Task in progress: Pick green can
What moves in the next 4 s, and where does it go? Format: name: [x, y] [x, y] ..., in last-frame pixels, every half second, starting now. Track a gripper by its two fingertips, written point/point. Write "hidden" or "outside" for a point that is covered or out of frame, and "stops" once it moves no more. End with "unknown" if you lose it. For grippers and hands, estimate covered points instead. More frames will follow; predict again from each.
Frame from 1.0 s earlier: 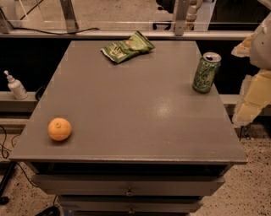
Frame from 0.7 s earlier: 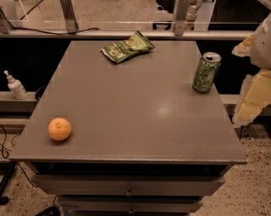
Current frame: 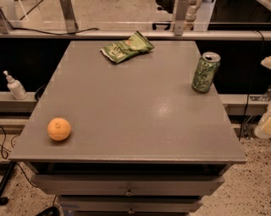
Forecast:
green can: [207, 73] [207, 73] [207, 73] [207, 73] [207, 73] [206, 71] [202, 68] [199, 64] [194, 58]
robot gripper: [258, 133]/[263, 62] [263, 131]/[269, 73] [256, 124]/[269, 81] [244, 116]/[268, 77] [228, 107]/[251, 73] [211, 97]/[232, 67] [198, 82]/[216, 59] [185, 68]/[201, 50] [177, 57]/[192, 42]

